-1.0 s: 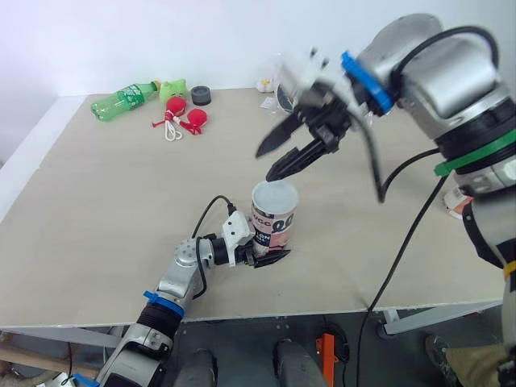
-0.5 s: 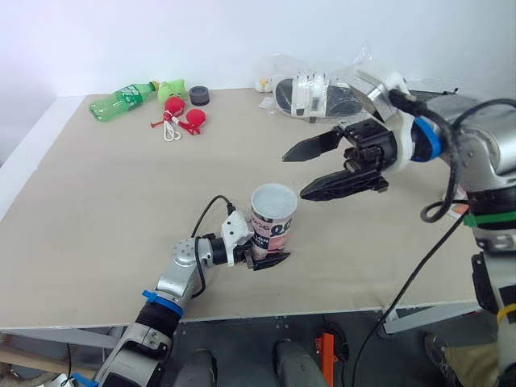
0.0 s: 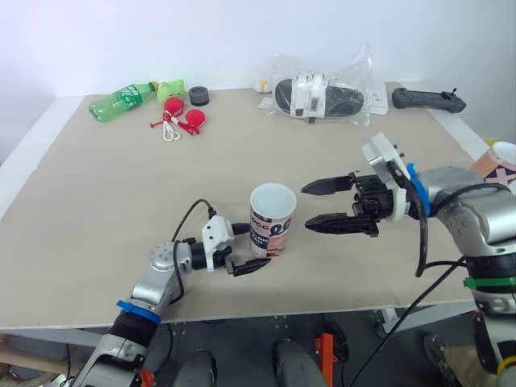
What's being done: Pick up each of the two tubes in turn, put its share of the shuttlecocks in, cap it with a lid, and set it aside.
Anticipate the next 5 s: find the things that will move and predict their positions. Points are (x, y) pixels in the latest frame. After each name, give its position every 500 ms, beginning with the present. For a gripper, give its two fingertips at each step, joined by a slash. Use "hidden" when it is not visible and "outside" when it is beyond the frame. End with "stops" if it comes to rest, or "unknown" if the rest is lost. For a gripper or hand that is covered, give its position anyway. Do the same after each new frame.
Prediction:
pink shuttlecock tube with black lettering and white lid: (271, 221) (270, 221) (265, 224) (255, 225) (244, 225) (243, 223) (345, 167) (423, 165) (436, 169) stops
left gripper: (260, 227)/(272, 259) (234, 228)/(247, 259) (221, 229)/(235, 259) (220, 230)/(233, 260) (221, 232)/(234, 264) (222, 232)/(234, 263) (240, 201)/(258, 232) (257, 190)/(275, 220) (240, 196)/(259, 223) (216, 204)/(236, 229) (191, 213)/(213, 235)
right gripper: (301, 191)/(305, 225) (283, 215)/(285, 247) (268, 228)/(267, 260) (257, 229)/(254, 262) (246, 228)/(243, 261) (245, 230)/(240, 258) (335, 183)/(318, 201) (413, 176)/(391, 189) (421, 187)/(397, 201) (414, 199)/(389, 215) (407, 210)/(381, 230)

